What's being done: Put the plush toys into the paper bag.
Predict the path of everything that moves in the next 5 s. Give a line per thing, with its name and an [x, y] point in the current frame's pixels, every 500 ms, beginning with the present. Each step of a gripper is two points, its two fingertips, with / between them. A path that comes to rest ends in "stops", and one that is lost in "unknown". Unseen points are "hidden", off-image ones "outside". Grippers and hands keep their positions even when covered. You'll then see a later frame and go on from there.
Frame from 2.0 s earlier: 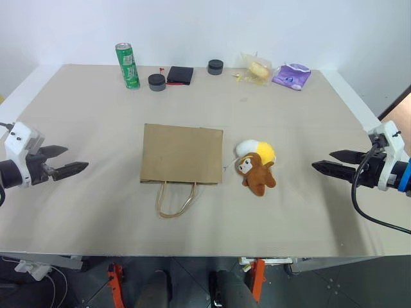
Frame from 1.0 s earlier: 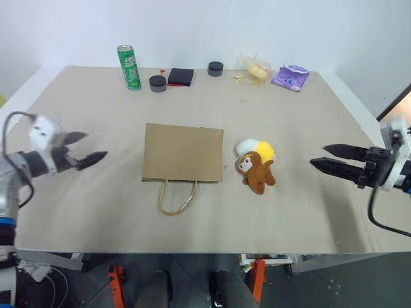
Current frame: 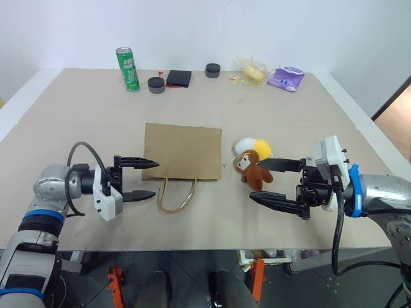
brown paper bag: [183, 153] [182, 153] [182, 153] [187, 150] [186, 150] [186, 145] [186, 144] [187, 144] [188, 143] [187, 141] [185, 139]
brown monkey plush toy: [254, 170] [253, 170] [253, 170] [250, 168] [248, 167] [248, 168] [249, 169] [248, 169] [242, 166] [215, 154] [189, 141]
left gripper: [160, 165]/[156, 194] [172, 173]/[166, 200] [179, 191]/[178, 196] [196, 165]/[198, 167] [195, 148]/[196, 150] [180, 105]/[183, 107] [173, 81]/[176, 84] [178, 94]/[181, 96] [181, 101]/[184, 103] stops
right gripper: [256, 164]/[249, 195] [255, 162]/[248, 193] [256, 160]/[247, 191] [228, 173]/[225, 176] [191, 159]/[189, 162] [191, 165]/[189, 167] [192, 170]/[189, 173] [237, 166]/[224, 173] [252, 166]/[238, 175] [221, 153]/[210, 161] [190, 141]/[182, 147]

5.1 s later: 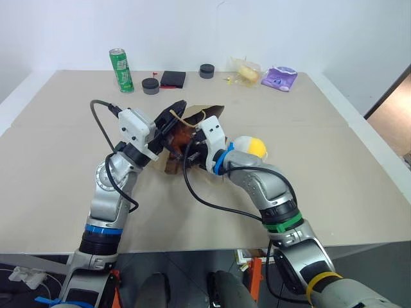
brown paper bag: [185, 139] [183, 139] [182, 139] [180, 133] [178, 133] [176, 133] [177, 129] [174, 126] [172, 127] [171, 126] [171, 123]
brown monkey plush toy: [184, 139] [188, 140] [190, 139] [187, 132] [185, 130] [182, 127] hidden hidden [180, 124] stops
white and yellow plush toy: [249, 148] hidden hidden [245, 148] [215, 146] [185, 144] [164, 135] [161, 126] [160, 130] stops
left gripper: [184, 100]/[186, 103] [182, 99]/[185, 102] [178, 95]/[181, 98] [173, 89]/[176, 92] [172, 88]/[176, 90] [172, 87]/[175, 89] [170, 85]/[173, 87] [167, 84]/[170, 86] [162, 81]/[165, 83] [159, 78]/[162, 80] [158, 78]/[161, 80]
right gripper: [184, 138]/[176, 144] [194, 128]/[180, 135] [222, 124]/[203, 133] [266, 139]/[247, 149] [231, 140]/[218, 148] [195, 141]/[188, 147] [168, 132]/[163, 137] [164, 122]/[158, 127] [171, 116]/[159, 125] [201, 131]/[190, 154] [204, 141]/[199, 161]

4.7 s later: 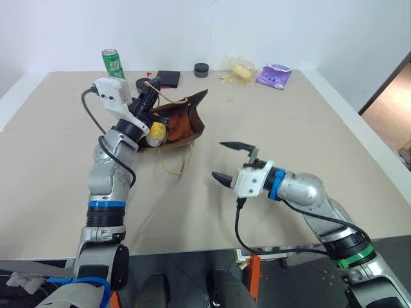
brown paper bag: [171, 124] [172, 123] [181, 131] [186, 137] [185, 137] [184, 137] [184, 136] [184, 137] [187, 144] [193, 164] [195, 174]
brown monkey plush toy: [179, 126] [180, 126] hidden hidden [191, 138] hidden hidden hidden hidden hidden hidden
white and yellow plush toy: [156, 131] [157, 130] [165, 137] [169, 143] [170, 145] hidden hidden hidden hidden hidden hidden
left gripper: [158, 77]/[161, 79] [158, 78]/[161, 80] [158, 79]/[161, 81] [157, 88]/[173, 90] [154, 108]/[173, 110] [148, 128]/[162, 138] [150, 136]/[166, 151] [163, 139]/[172, 147] [170, 145]/[174, 148] [173, 163]/[176, 165] [172, 173]/[175, 176]
right gripper: [219, 142]/[211, 173] [195, 140]/[192, 153] [191, 123]/[190, 127] [211, 104]/[199, 127] [215, 126]/[203, 145] [189, 142]/[183, 146] [170, 136]/[167, 139] [167, 134]/[164, 137] [212, 127]/[209, 136] [283, 114]/[281, 136] [282, 120]/[282, 145]

